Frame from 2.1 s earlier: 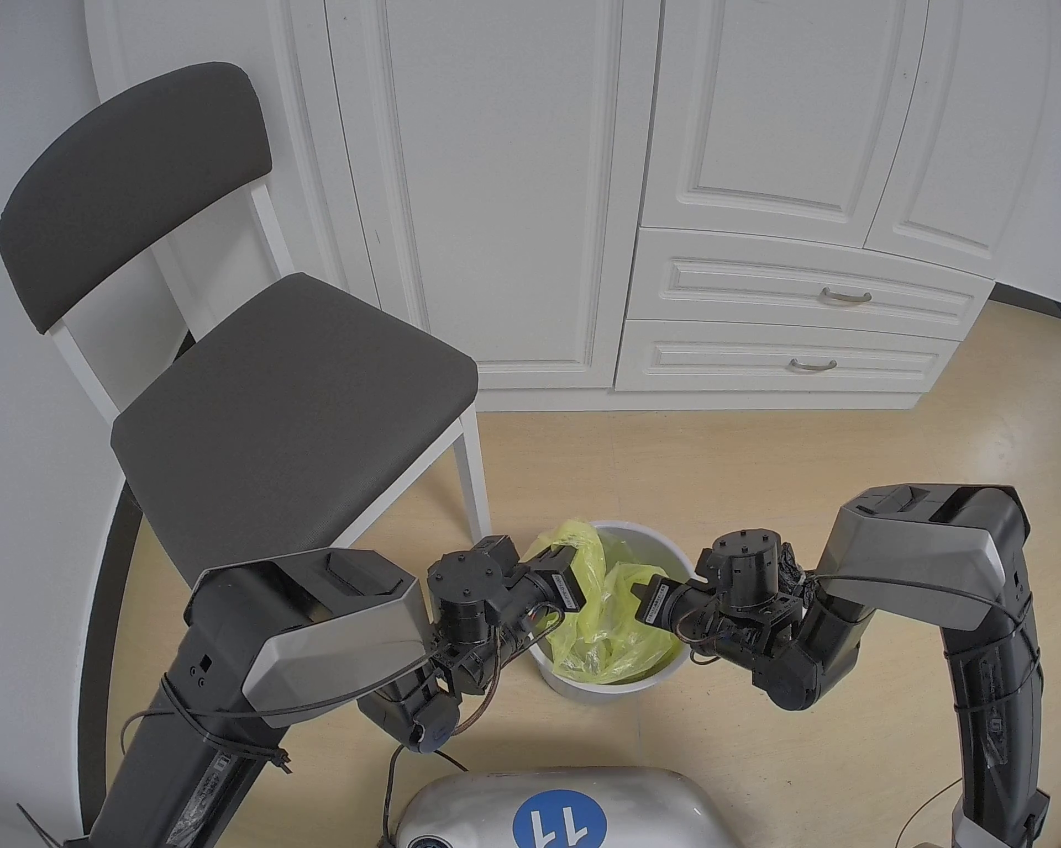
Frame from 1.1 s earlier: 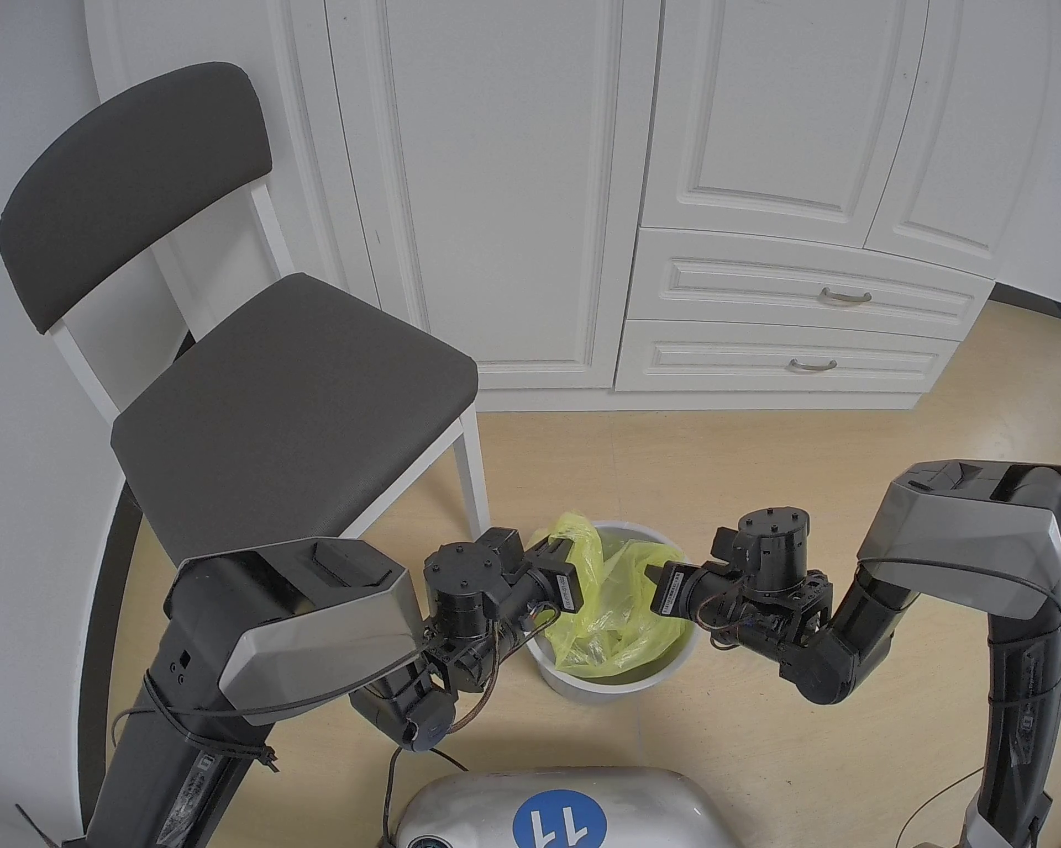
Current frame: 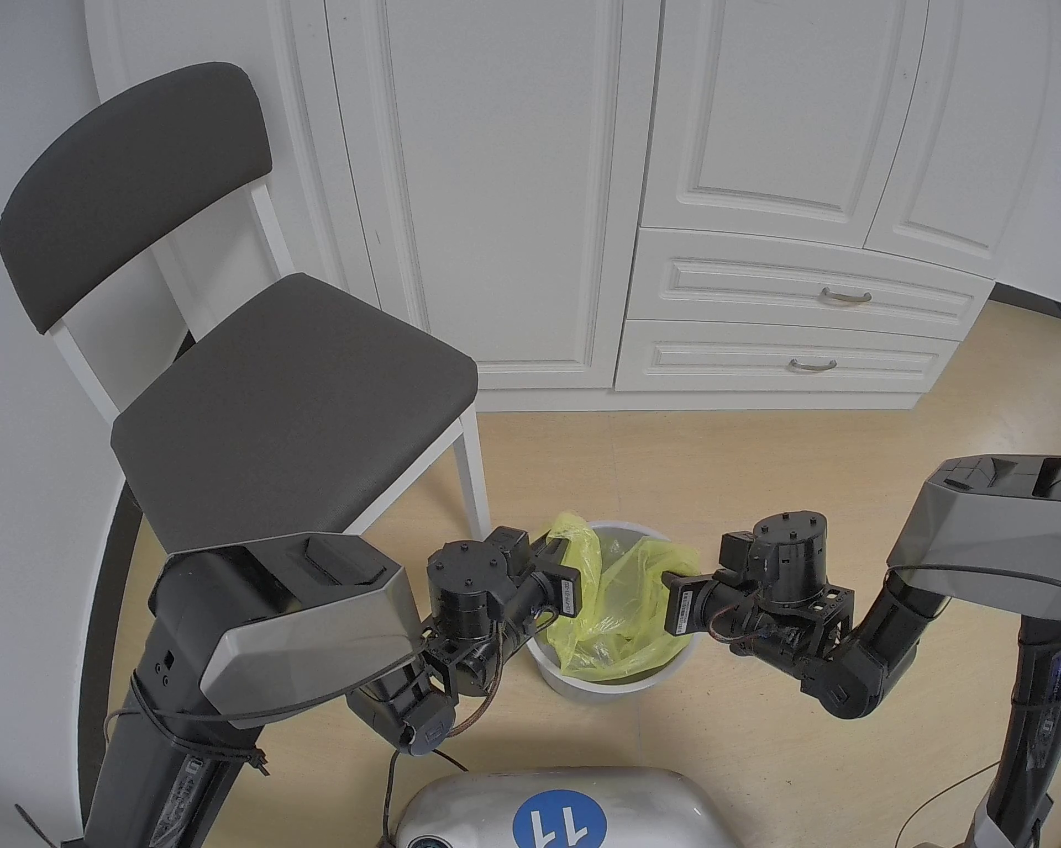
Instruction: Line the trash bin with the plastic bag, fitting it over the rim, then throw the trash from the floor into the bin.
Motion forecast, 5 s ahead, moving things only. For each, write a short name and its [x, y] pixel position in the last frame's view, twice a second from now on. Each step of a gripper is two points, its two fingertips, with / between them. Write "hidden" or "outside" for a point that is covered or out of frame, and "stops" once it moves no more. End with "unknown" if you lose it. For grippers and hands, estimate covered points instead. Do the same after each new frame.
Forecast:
yellow plastic bag: [615, 605] [617, 606] [620, 606] [623, 586] [619, 581] [613, 598] [610, 608] [608, 633] stops
robot's left gripper: [560, 537]/[564, 538] [558, 539]/[562, 540] [557, 536]/[562, 537] [521, 510]/[526, 512] [493, 517]/[497, 517] [503, 564]/[507, 564] [496, 596]/[500, 597] [487, 652]/[490, 654] [479, 652]/[483, 654] stops
robot's right gripper: [666, 576]/[669, 575] [673, 579]/[677, 578] [680, 582]/[684, 581] [719, 559]/[723, 558] [736, 567]/[740, 566] [701, 580]/[704, 579] [712, 600]/[716, 599] [732, 639]/[735, 637] [755, 653]/[758, 651] [739, 671]/[742, 669] [714, 699]/[768, 657]

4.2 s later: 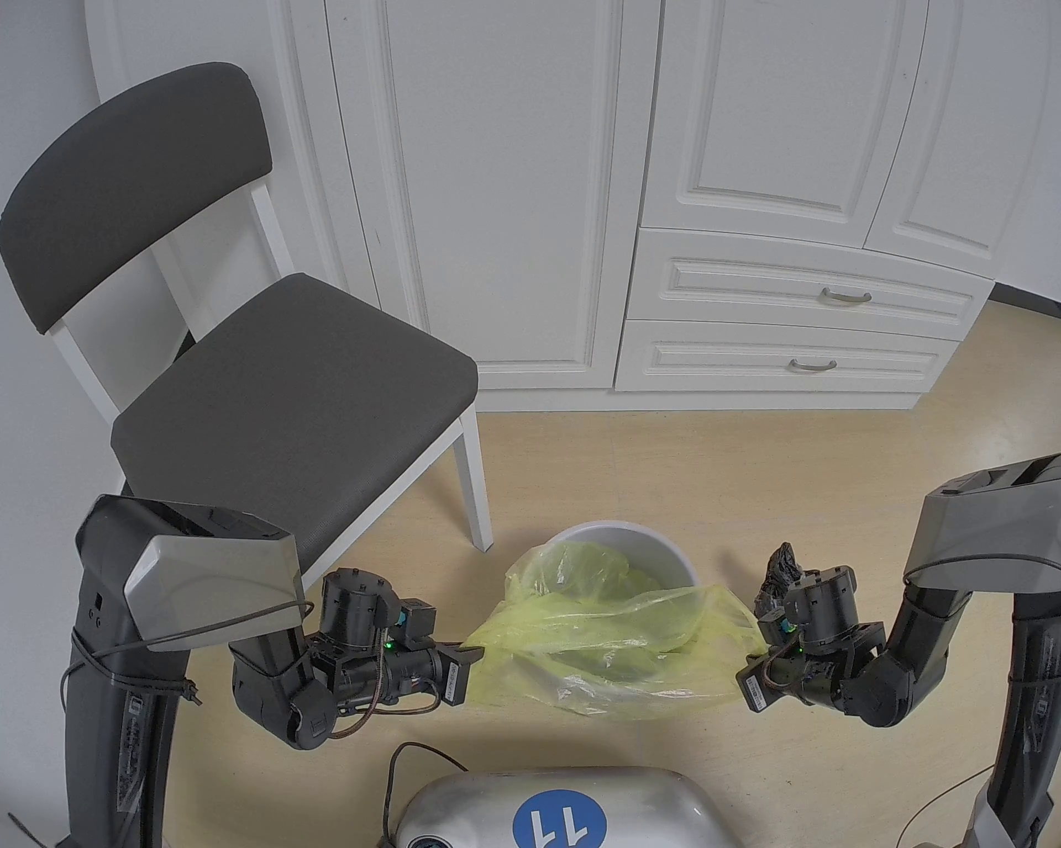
robot's left gripper: [479, 652]/[482, 654] [479, 654]/[482, 656] [478, 657]/[481, 659] [481, 655]/[484, 657] [456, 639]/[512, 673] [453, 627]/[517, 669] [443, 612]/[512, 656] [432, 584]/[508, 634] [424, 569]/[503, 620] [407, 565]/[488, 616] [394, 554]/[477, 603]
robot's right gripper: [752, 658]/[755, 656] [735, 678]/[739, 675] [717, 694]/[775, 646] [713, 661]/[774, 615] [696, 659]/[760, 614] [696, 649]/[761, 605] [696, 643]/[763, 599] [697, 646]/[766, 600] [699, 640]/[768, 594] [706, 630]/[776, 585] [670, 632]/[727, 569]

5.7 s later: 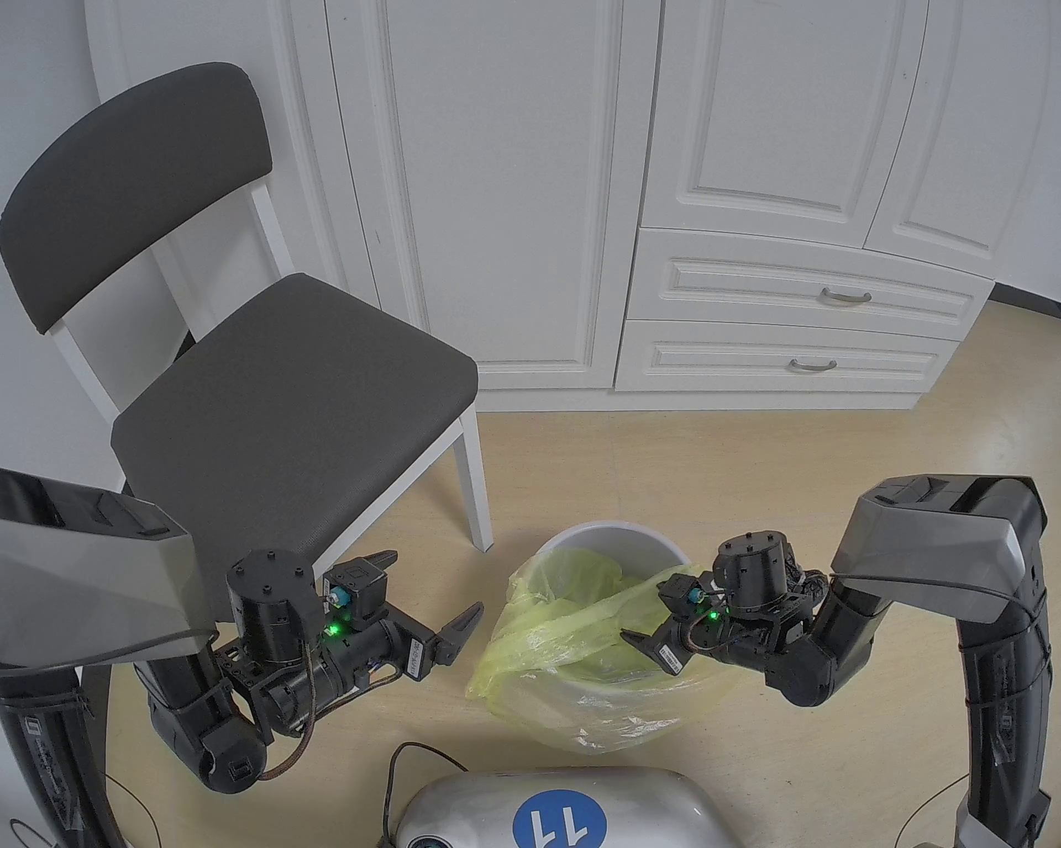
yellow plastic bag: [603, 644] [603, 629] [602, 604] [601, 578] [599, 563] [598, 563] [601, 563] [602, 563] [602, 563] [604, 564] [608, 571]
robot's right gripper: [625, 631]/[660, 589] [640, 566]/[643, 563] [618, 508]/[621, 507] [600, 474]/[621, 471] [591, 496]/[659, 487] [612, 505]/[683, 488] [633, 518]/[703, 489] [636, 588]/[694, 533] [624, 634]/[671, 572] [636, 612]/[641, 607] [634, 633]/[636, 630]

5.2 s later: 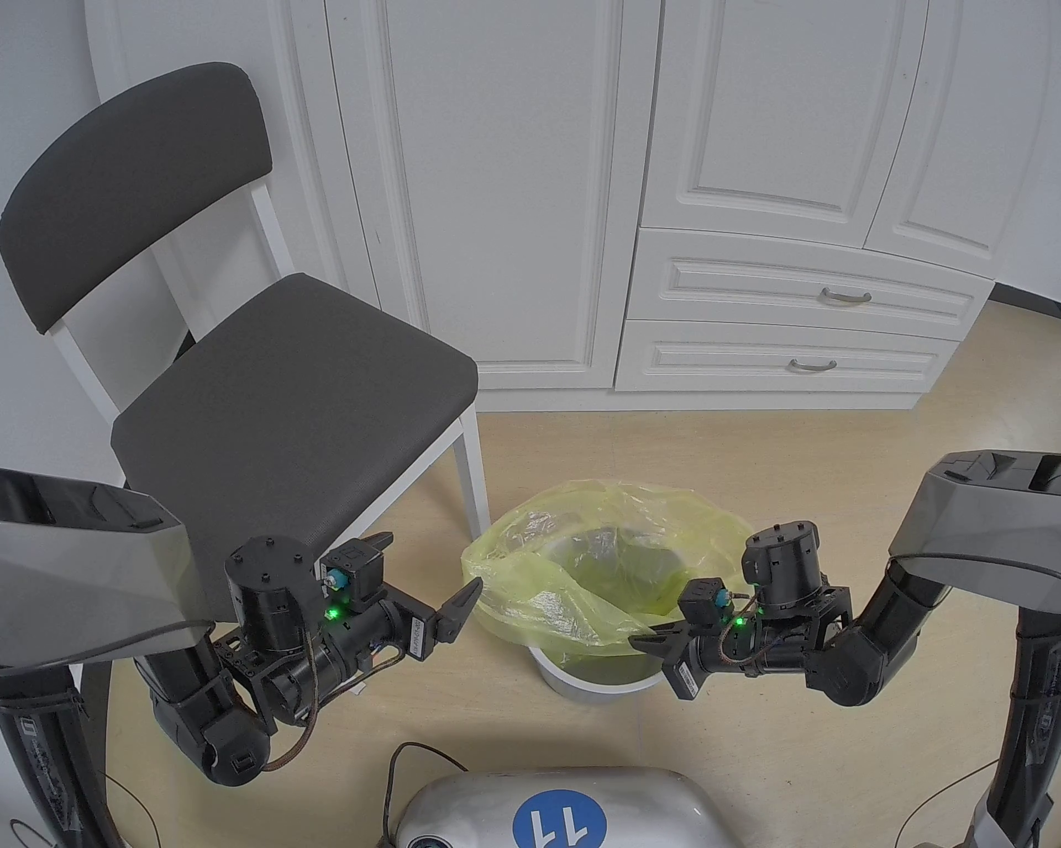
yellow plastic bag: [608, 575] [612, 588] [613, 597] [612, 604] [618, 605] [616, 606] [616, 608] [620, 603] [620, 596] stops
robot's left gripper: [392, 543]/[477, 586] [384, 531]/[470, 573] [383, 529]/[469, 571] [395, 542]/[480, 586] [416, 562]/[498, 606] [471, 562]/[550, 606] [489, 531]/[563, 567] [464, 516]/[534, 545] [457, 507]/[526, 530] [438, 512]/[507, 534] [425, 520]/[496, 545]
robot's right gripper: [633, 641]/[635, 638] [632, 680]/[634, 676] [619, 734]/[621, 730] [621, 698]/[623, 695] [604, 735]/[648, 668] [616, 664]/[672, 592] [653, 565]/[714, 521] [675, 556]/[735, 519] [680, 530]/[741, 501] [670, 530]/[732, 506] [689, 519]/[753, 494]

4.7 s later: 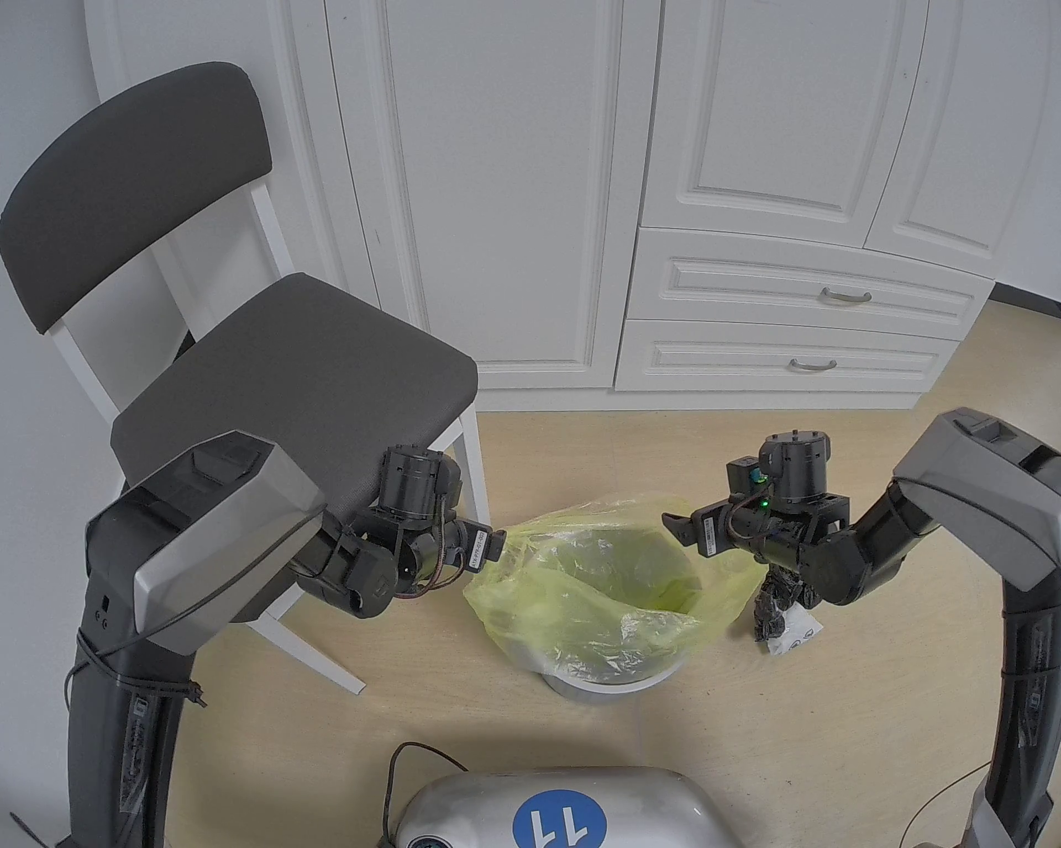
yellow plastic bag: [613, 590] [610, 596] [602, 583] [604, 588] [604, 592] [600, 597] [598, 605] [605, 617] stops
robot's left gripper: [430, 514]/[500, 538] [421, 528]/[492, 555] [410, 529]/[477, 555] [401, 536]/[468, 561] [400, 536]/[469, 564] [391, 559]/[466, 593] [409, 557]/[493, 603] [477, 573]/[553, 620] [456, 592]/[526, 636] [445, 607]/[514, 648] [441, 619]/[509, 660]
robot's right gripper: [668, 517]/[732, 493] [712, 526]/[772, 495] [712, 539]/[768, 513] [707, 574]/[762, 549] [714, 549]/[771, 520] [662, 576]/[722, 541] [616, 678]/[670, 622] [610, 727]/[659, 664] [656, 764]/[697, 694] [683, 683]/[735, 619] [713, 620]/[767, 573]

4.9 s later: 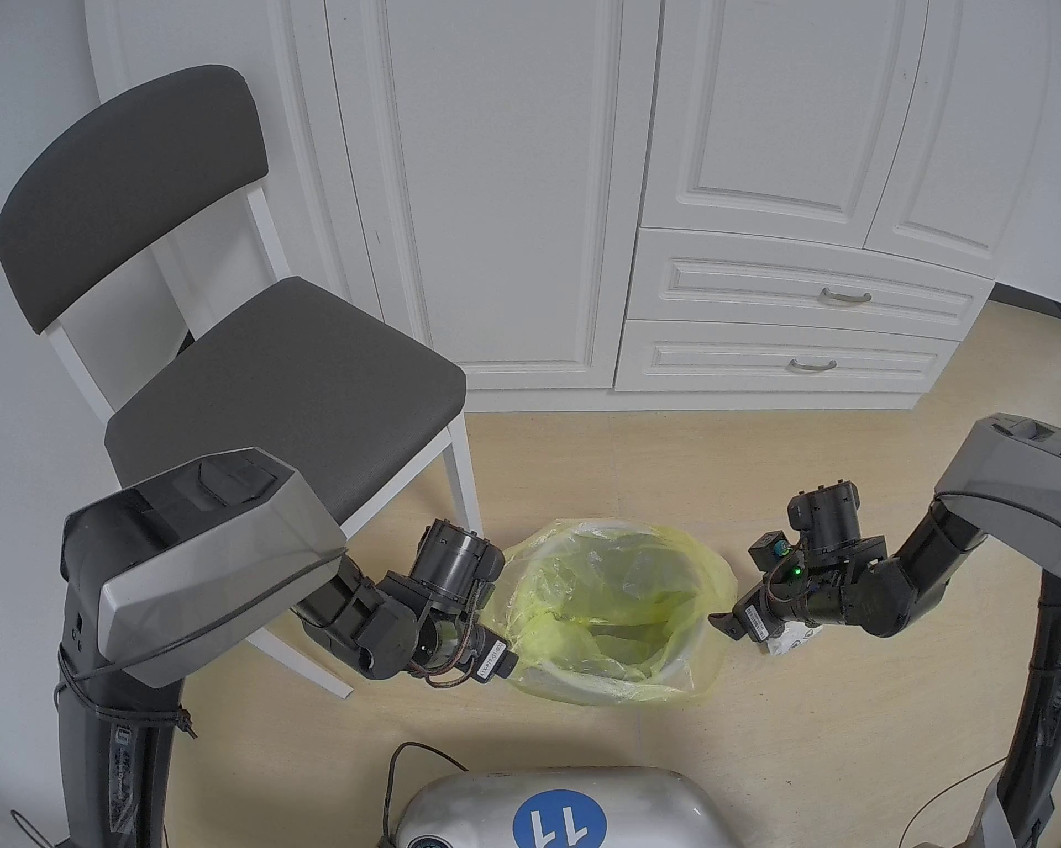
robot's left gripper: [442, 618]/[510, 659] [428, 615]/[493, 650] [411, 613]/[476, 643] [391, 611]/[460, 642] [387, 602]/[461, 635] [402, 578]/[479, 613] [426, 552]/[505, 581] [432, 559]/[509, 586] [433, 580]/[508, 605] [425, 593]/[497, 616] [421, 600]/[491, 622]
robot's right gripper: [713, 617]/[768, 568] [710, 643]/[760, 600] [710, 646]/[759, 603] [743, 637]/[793, 594] [764, 620]/[817, 579] [765, 618]/[819, 580] [763, 616]/[817, 580] [759, 610]/[813, 575] [756, 614]/[810, 581] [753, 621]/[807, 588] [752, 623]/[806, 589]

